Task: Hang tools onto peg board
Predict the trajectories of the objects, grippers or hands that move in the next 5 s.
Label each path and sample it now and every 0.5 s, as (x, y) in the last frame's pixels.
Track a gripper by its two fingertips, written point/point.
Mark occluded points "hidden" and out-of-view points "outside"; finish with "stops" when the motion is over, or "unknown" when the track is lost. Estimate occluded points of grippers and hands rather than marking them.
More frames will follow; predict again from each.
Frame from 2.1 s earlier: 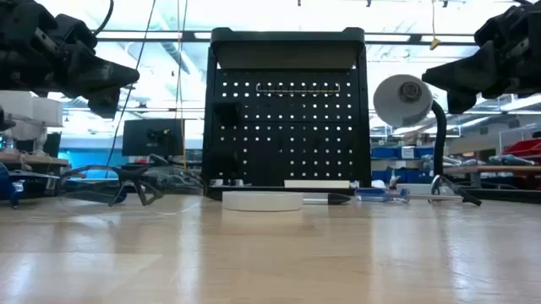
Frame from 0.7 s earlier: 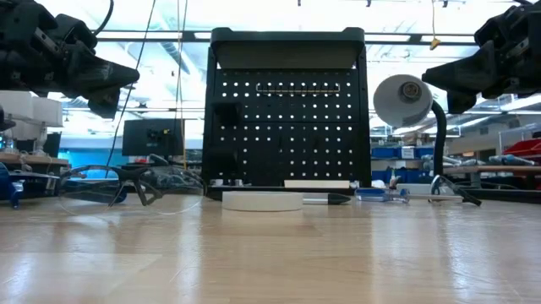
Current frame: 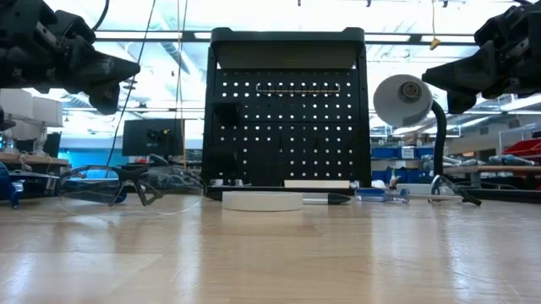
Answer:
robot's left gripper: (138, 68)/(138, 68) (139, 47)/(138, 47) (138, 39)/(137, 38) (146, 50)/(145, 49) (146, 51)/(146, 50) (144, 76)/(143, 75) (137, 78)/(136, 78) (130, 98)/(129, 97) (115, 137)/(103, 137) (68, 152)/(28, 152) (91, 164)/(52, 172)
robot's right gripper: (426, 75)/(422, 78) (426, 74)/(422, 78) (426, 57)/(422, 61) (430, 29)/(426, 35) (423, 56)/(419, 61) (413, 64)/(410, 68) (413, 69)/(410, 74) (405, 84)/(404, 88) (404, 83)/(403, 87) (404, 75)/(402, 80) (404, 75)/(403, 79)

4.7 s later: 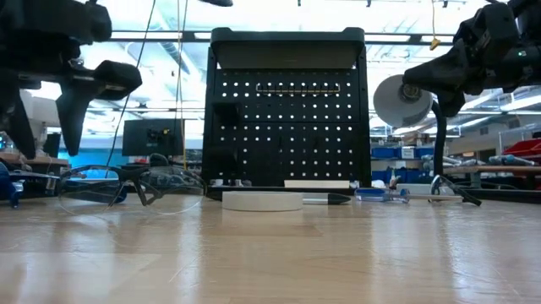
black-framed safety glasses: (131, 189) (131, 189) (131, 189) (149, 156) (168, 123) hidden hidden hidden hidden hidden hidden
robot's left gripper: (72, 155)/(30, 158) (87, 176)/(47, 185) (78, 205)/(35, 216) (63, 216)/(58, 217) (115, 167)/(112, 168) (193, 82)/(191, 83) outside outside outside outside outside
robot's right gripper: (404, 75)/(403, 79) (404, 75)/(403, 79) (404, 75)/(403, 79) (404, 75)/(403, 79) (404, 75)/(403, 79) (404, 55)/(403, 61) (406, 42)/(404, 48) (400, 58)/(399, 63) (395, 45)/(394, 50) (363, 30)/(363, 34) (340, 51)/(340, 55)

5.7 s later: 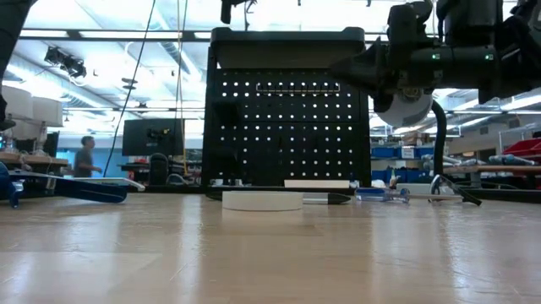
black-framed safety glasses: (249, 8) (246, 18) (250, 25) hidden hidden hidden hidden hidden hidden hidden hidden
clear safety glasses with black arms: (453, 191) (453, 191) (453, 191) (453, 191) (453, 191) (453, 191) (453, 191) (453, 191) (453, 191) (445, 184) (403, 127)
robot's left gripper: outside (258, 11)/(258, 9) (256, 16)/(259, 7) (256, 15)/(260, 8) outside outside (277, 60)/(275, 59) (277, 79)/(279, 78) (273, 86)/(276, 85) (273, 86)/(276, 86) (270, 90)/(274, 90)
robot's right gripper: (329, 66)/(329, 70) (330, 58)/(330, 63) (330, 57)/(330, 61) (330, 58)/(330, 63) (341, 78)/(342, 81) (397, 115)/(398, 115) (454, 140)/(454, 139) (471, 179)/(474, 178) (456, 194)/(460, 192) (452, 199)/(452, 198) (398, 127)/(398, 127)

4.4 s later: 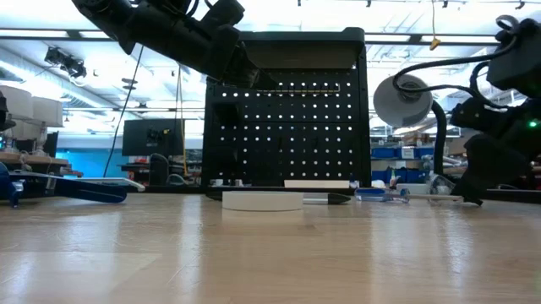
clear safety glasses with black arms: (452, 191) (418, 158) (342, 5) hidden hidden (324, 4) (336, 15) hidden hidden hidden hidden
robot's left gripper: (273, 86)/(276, 86) (270, 89)/(274, 89) (272, 84)/(276, 83) (281, 60)/(285, 59) (278, 75)/(281, 75) (278, 74)/(281, 73) (278, 74)/(281, 73) (278, 74)/(281, 73) (275, 81)/(278, 81) stops
robot's right gripper: (453, 199)/(455, 198) (418, 157)/(418, 158) (344, 1)/(344, 2) outside outside (325, 18)/(326, 17) (328, 24)/(330, 24) (330, 27)/(334, 27) outside (365, 22)/(366, 25) (388, 107)/(390, 110)

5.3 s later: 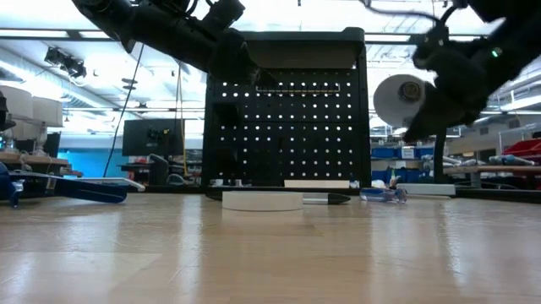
blue-handled screwdriver: (403, 196) (403, 196) (403, 196) (403, 196) (390, 193) (361, 178) (308, 109) (277, 32) hidden hidden hidden
robot's left gripper: (272, 82)/(276, 83) (272, 82)/(276, 83) (270, 87)/(274, 88) (270, 87)/(274, 88) (270, 89)/(273, 90) (273, 81)/(276, 82) (272, 83)/(277, 82) (267, 95)/(271, 96) (280, 65)/(282, 65) (283, 52)/(286, 51) (283, 52)/(286, 50)
robot's right gripper: (409, 145)/(412, 148) (441, 191)/(444, 189) (448, 188)/(451, 185) (435, 202)/(440, 201) (431, 203)/(432, 203) (390, 176)/(391, 176) (327, 100)/(328, 100) (294, 6)/(295, 8) outside outside outside

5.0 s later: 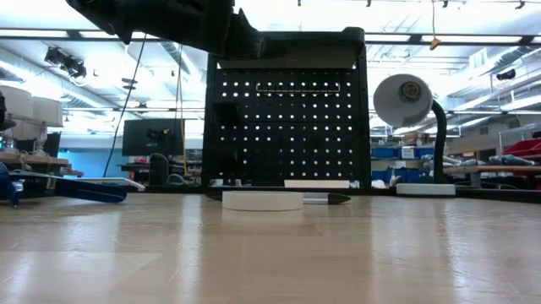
robot's left gripper: (283, 52)/(286, 50) (283, 53)/(285, 51) (282, 55)/(285, 54) (282, 55)/(285, 54) (282, 56)/(284, 55) (282, 56)/(284, 56) (279, 62)/(282, 63) (277, 60)/(278, 62) (267, 87)/(269, 88) (240, 126)/(236, 121) (246, 165)/(236, 167)
robot's right gripper: outside outside (292, 5)/(294, 5) (297, 32)/(298, 32) (296, 32)/(298, 32) (292, 27)/(295, 27) outside (334, 8)/(336, 7) (378, 32)/(380, 32) (364, 96)/(365, 96) (342, 115)/(345, 115)

